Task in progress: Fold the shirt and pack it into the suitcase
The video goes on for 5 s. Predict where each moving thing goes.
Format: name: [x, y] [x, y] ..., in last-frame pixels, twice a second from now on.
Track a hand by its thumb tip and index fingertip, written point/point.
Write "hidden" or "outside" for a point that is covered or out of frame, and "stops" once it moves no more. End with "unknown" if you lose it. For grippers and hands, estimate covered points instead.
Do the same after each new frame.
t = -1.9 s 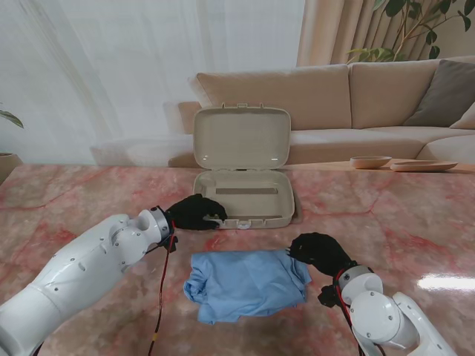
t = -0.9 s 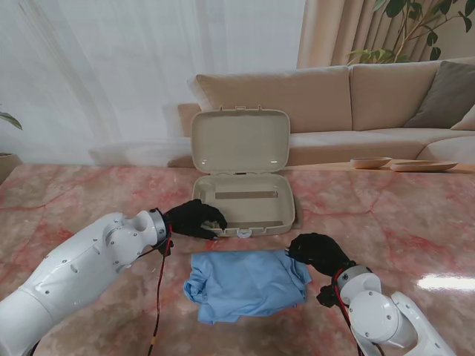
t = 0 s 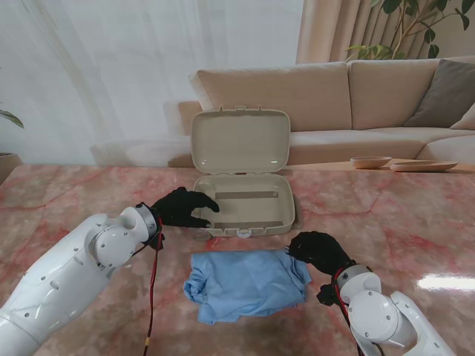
light blue shirt: [246, 284] [246, 284] [246, 284] [246, 284] [246, 284] [246, 284] [246, 284] [245, 284] [242, 291] [238, 303] [236, 308]
left hand: [210, 225]/[218, 211] [222, 238]/[225, 218] [232, 253]/[232, 227] [236, 268]/[235, 242] [235, 275]/[235, 249] [235, 280]/[235, 252] [233, 285]/[235, 255] [233, 287]/[237, 255] [233, 287]/[236, 256] [232, 287]/[233, 260] [231, 287]/[234, 264]
right hand: [286, 251]/[291, 245] [278, 260]/[285, 245] [269, 271]/[279, 248] [262, 284]/[272, 254] [258, 287]/[268, 256] [256, 288]/[266, 257] [255, 288]/[264, 253] [252, 289]/[259, 252] [254, 292]/[257, 255] [258, 297]/[258, 259] [258, 299]/[257, 264]

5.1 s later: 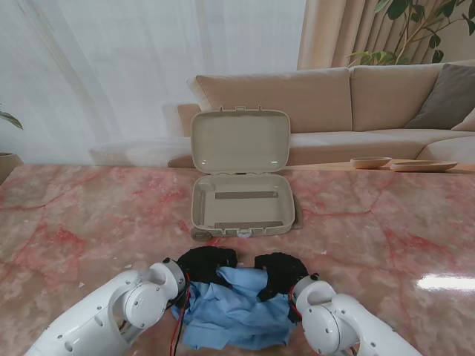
light blue shirt: [235, 309] [237, 303] [232, 283] [231, 253] [230, 223] [227, 207] [231, 202] [233, 200] [235, 201] stops
left hand: [231, 287]/[235, 265] [228, 279]/[233, 258] [223, 262]/[229, 243] [220, 235]/[225, 217] [216, 208]/[221, 191] [215, 189]/[218, 173] [221, 182]/[222, 166] [224, 181]/[225, 165] [225, 184]/[227, 168] [227, 187]/[230, 172] [228, 186]/[232, 173]
right hand: [258, 299]/[257, 266] [260, 289]/[256, 259] [258, 273]/[252, 244] [254, 247]/[249, 218] [251, 222]/[246, 193] [248, 204]/[243, 175] [247, 197]/[243, 168] [245, 198]/[242, 170] [245, 201]/[241, 173] [247, 200]/[243, 175] [249, 197]/[246, 174]

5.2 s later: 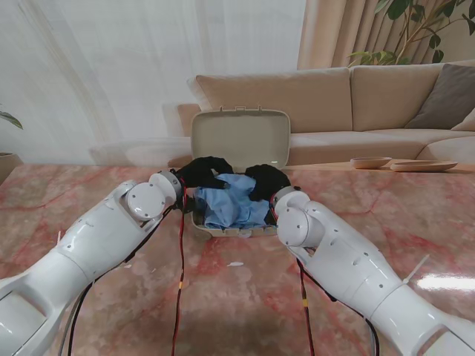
left hand: [228, 186]/[232, 174] [224, 183]/[232, 170] [221, 180]/[229, 164] [221, 181]/[230, 164] [227, 189]/[235, 172] [226, 196]/[234, 180] [224, 203]/[231, 189] [223, 203]/[228, 190] [221, 198]/[227, 184] [215, 193]/[219, 178] [216, 203]/[219, 190]
right hand: [250, 197]/[246, 174] [246, 190]/[249, 170] [245, 186]/[252, 167] [249, 187]/[258, 169] [257, 195]/[266, 178] [255, 200]/[264, 186] [250, 206]/[259, 195] [248, 205]/[257, 196] [249, 200]/[259, 192] [249, 200]/[259, 191] [249, 204]/[258, 196]

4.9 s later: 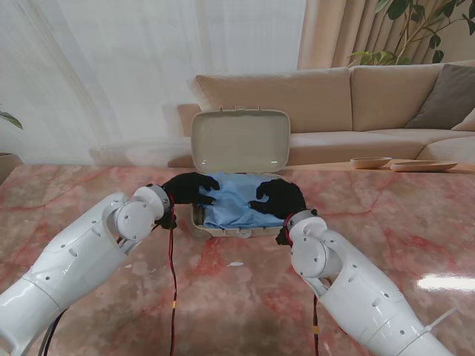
beige plastic suitcase: [242, 174] [242, 174] [242, 174] [242, 174] [242, 174] [245, 174] [247, 175] [249, 183] [250, 194] [249, 203] [248, 205]
light blue shirt: [243, 201] [243, 201] [243, 201] [243, 201] [243, 201] [247, 200] [249, 202] [249, 211] [249, 224] [249, 233] [248, 235]
left hand: [215, 202]/[218, 188] [219, 207]/[221, 196] [215, 192]/[217, 178] [191, 196]/[189, 188] [190, 209]/[189, 202] [198, 213]/[194, 205] [200, 216]/[196, 208] [199, 225]/[194, 216] [199, 237]/[192, 226] [195, 248]/[189, 237] [191, 253]/[187, 242]
right hand: [249, 204]/[258, 196] [250, 207]/[259, 200] [261, 197]/[271, 191] [280, 190]/[295, 182] [286, 200]/[301, 196] [283, 207]/[300, 201] [282, 213]/[300, 206] [282, 225]/[301, 218] [284, 242]/[303, 234] [286, 259]/[304, 249] [288, 265]/[304, 254]

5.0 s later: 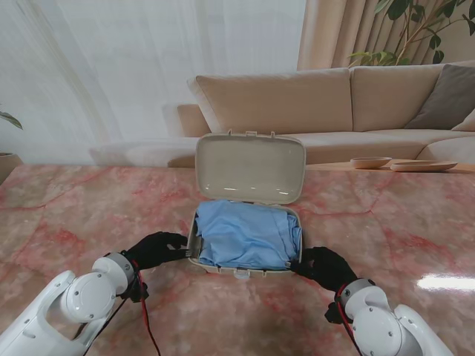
beige plastic suitcase: [248, 205] [248, 205] [248, 205] [248, 205] [248, 205] [248, 205] [248, 205] [248, 207] [248, 209] [248, 215] [247, 215]
left hand: [191, 253]/[187, 242] [183, 250]/[183, 240] [179, 244]/[177, 234] [177, 237]/[175, 227] [176, 235]/[174, 225] [177, 235]/[175, 225] [178, 236]/[176, 226] [178, 237]/[177, 227] [178, 238]/[176, 229] stops
right hand: [288, 265]/[304, 254] [295, 263]/[307, 257] [309, 226]/[323, 220] [302, 192]/[317, 180] [295, 173]/[311, 160] [290, 168]/[307, 157] [287, 166]/[305, 157] [289, 170]/[305, 156] [290, 174]/[306, 158] [292, 182]/[307, 164] [294, 189]/[309, 175]

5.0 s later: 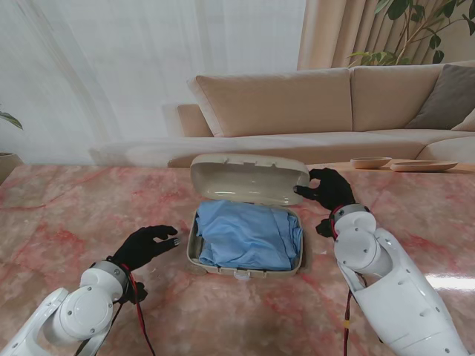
beige plastic suitcase: [247, 215] [247, 220] [247, 226] [248, 230] [248, 232] [246, 237] stops
left hand: [178, 241]/[177, 232] [177, 242]/[176, 233] [177, 243]/[175, 234] [174, 244]/[172, 235] [173, 245]/[171, 236] [173, 246]/[171, 237] [173, 246]/[171, 237] [172, 246]/[169, 236] [175, 243]/[174, 230] [183, 240]/[183, 226] [191, 240]/[194, 225]
right hand: [294, 189]/[309, 175] [296, 196]/[308, 181] [299, 204]/[309, 190] [302, 214]/[311, 200] [307, 222]/[313, 211] [305, 233]/[316, 222] [308, 237]/[318, 228] [297, 234]/[305, 220] [259, 242]/[265, 226] [241, 248]/[245, 230] [240, 248]/[244, 231]

